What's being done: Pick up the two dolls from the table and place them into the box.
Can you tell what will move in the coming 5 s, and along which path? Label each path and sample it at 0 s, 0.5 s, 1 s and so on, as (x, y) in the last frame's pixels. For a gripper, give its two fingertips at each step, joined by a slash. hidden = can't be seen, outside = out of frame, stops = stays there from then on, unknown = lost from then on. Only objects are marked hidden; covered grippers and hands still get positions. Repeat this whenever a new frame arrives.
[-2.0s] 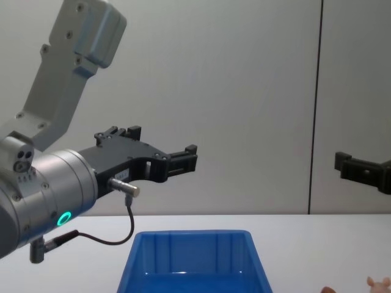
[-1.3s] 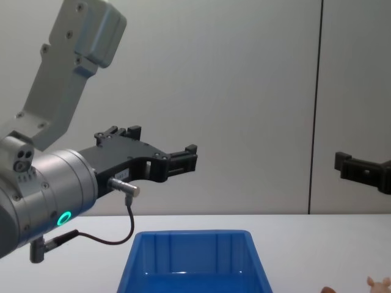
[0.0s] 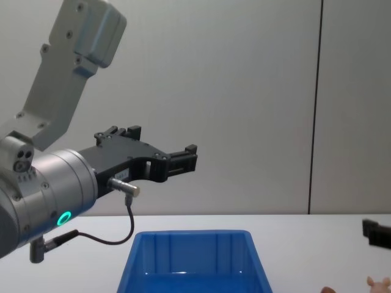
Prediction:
pink toy pig: (381, 289) (381, 289) (380, 289) (380, 289) (379, 289) (376, 270) (363, 241) (307, 197) (230, 210) (177, 286) (177, 286)
right gripper: (368, 229)/(390, 214) (371, 267)/(390, 251) outside outside outside outside (352, 246)/(373, 240) (294, 202)/(317, 195) (223, 198)/(251, 190) (191, 212)/(237, 200) (224, 218)/(275, 204)

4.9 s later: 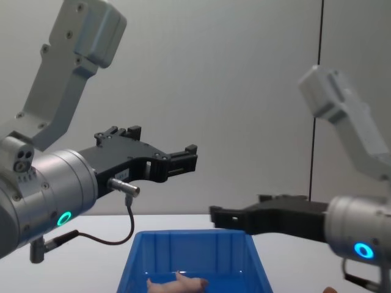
brown toy lion: (330, 291) (330, 291) hidden hidden hidden (330, 291) (327, 291) (340, 275) (315, 220) (255, 197) (202, 255)
right gripper: (214, 215)/(265, 201) (264, 231)/(318, 217) (283, 258)/(339, 242) (302, 284)/(360, 267) outside outside outside (331, 281)/(360, 270) (304, 227)/(332, 218) (246, 201)/(272, 191) (200, 218)/(243, 201)

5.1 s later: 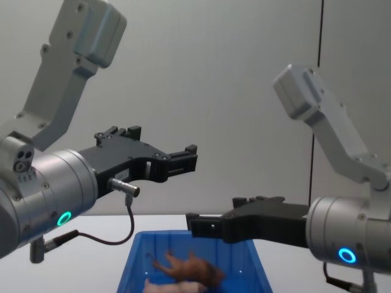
brown toy lion: (192, 270) (206, 278) stops
left gripper: (136, 133)/(192, 156) (136, 133)/(192, 156) (136, 133)/(192, 156) (101, 161)/(158, 183) (67, 189)/(124, 211) (32, 217)/(90, 239) (30, 244)/(88, 258) (28, 271)/(86, 277) (27, 292)/(84, 292) outside outside
right gripper: (191, 223)/(239, 204) (236, 233)/(285, 213) (278, 236)/(327, 217) (284, 236)/(334, 217) (290, 236)/(340, 217) (296, 236)/(346, 217) stops

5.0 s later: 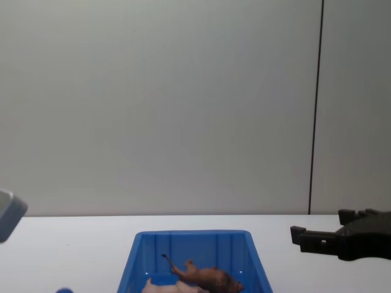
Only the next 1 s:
small blue toy: (64, 292) (79, 242) (125, 192)
left gripper: outside (66, 241)/(91, 249) (112, 192)/(134, 200)

